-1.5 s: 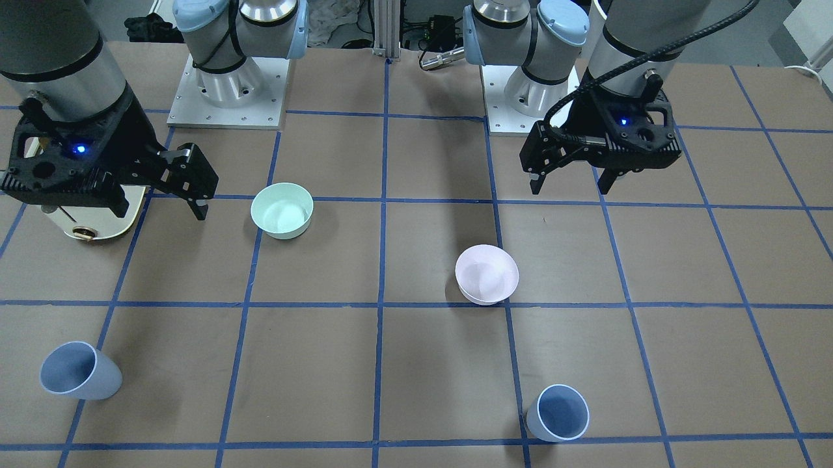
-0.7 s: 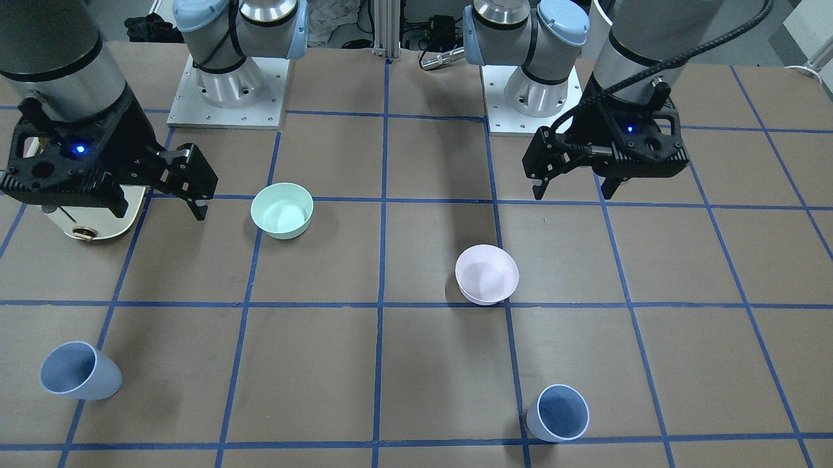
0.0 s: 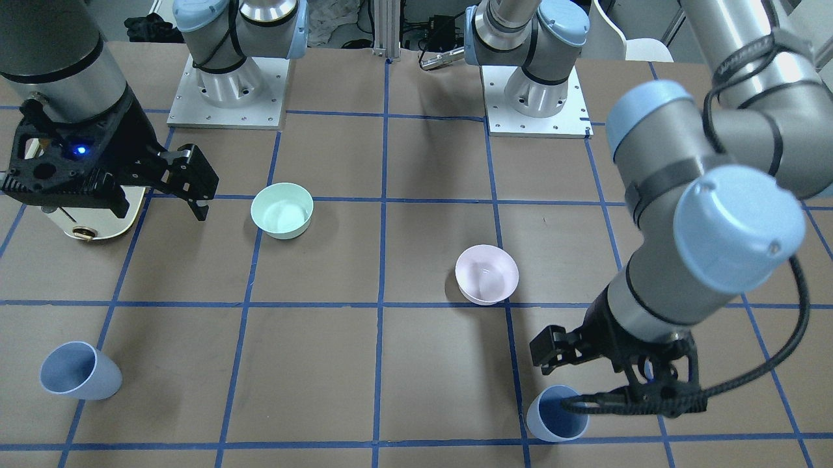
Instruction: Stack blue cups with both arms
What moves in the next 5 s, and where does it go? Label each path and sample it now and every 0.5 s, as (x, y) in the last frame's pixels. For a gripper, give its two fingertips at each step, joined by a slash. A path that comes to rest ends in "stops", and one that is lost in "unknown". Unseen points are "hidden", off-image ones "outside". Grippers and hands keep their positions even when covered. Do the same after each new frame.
blue cup: (557, 413) (557, 413) (557, 413) (557, 413) hidden hidden (391, 212) (389, 212) stops
robot's left gripper: (607, 344)/(547, 348) (559, 379)/(507, 381) (547, 384)/(513, 383) (536, 387)/(534, 386) (474, 349)/(472, 348) (384, 265)/(382, 265) (365, 200)/(364, 200) (364, 188)/(363, 189) (367, 192)/(359, 193) (395, 182)/(351, 191) (506, 173)/(447, 180)
robot's right gripper: (201, 212)/(123, 210) (201, 212)/(123, 209) (202, 212)/(124, 209) (202, 212)/(124, 209) (202, 212)/(124, 209) (202, 212)/(123, 209) (201, 212)/(123, 209) (201, 211)/(123, 209) (201, 212)/(123, 209) (201, 211)/(123, 208) (190, 232)/(112, 229)

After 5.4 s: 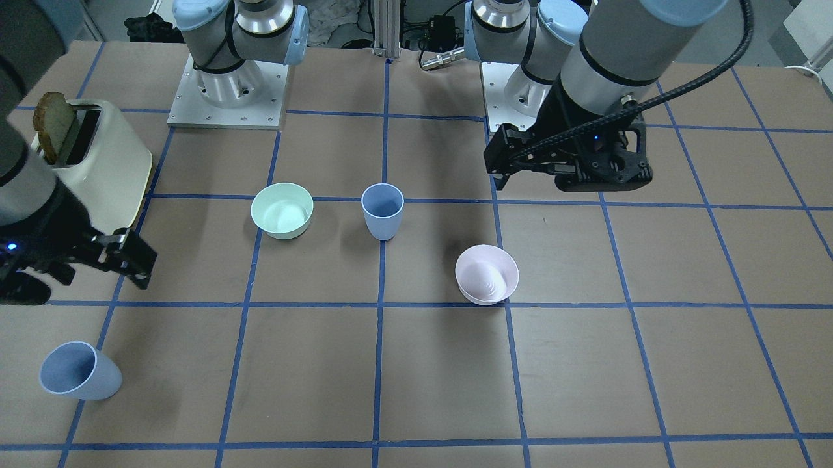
blue cup: (81, 371) (81, 371) (81, 371) (81, 371) (81, 371) (81, 371) (77, 369) (134, 322) (237, 243) (305, 209) (367, 183)
robot's left gripper: (580, 174)/(519, 178) (602, 180)/(542, 182) (608, 172)/(548, 174) stops
robot's right gripper: (119, 293)/(43, 290) (18, 377)/outside (9, 410)/outside (29, 391)/outside (50, 377)/outside (59, 368)/(15, 368) (43, 365)/(39, 365) (56, 334)/(52, 334) (198, 232)/(194, 232) (293, 182)/(290, 182) (345, 158)/(343, 158)

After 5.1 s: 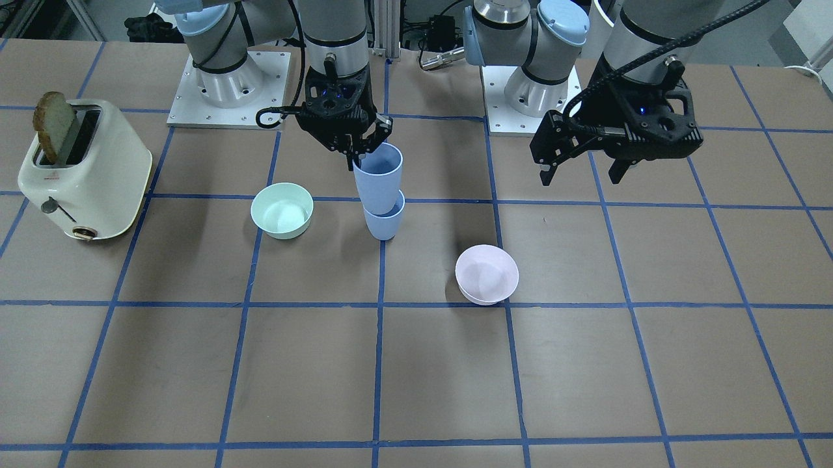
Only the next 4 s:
blue cup: (379, 178) (380, 180) (381, 181) (382, 184) (383, 190) stops
robot's right gripper: (351, 154)/(348, 154) (355, 149)/(352, 149) (353, 155)/(351, 155) (355, 158)/(352, 158) (370, 165)/(341, 163) (349, 177)/(291, 176) (214, 206)/(138, 206) (163, 210)/(80, 209) (179, 194)/(96, 194)

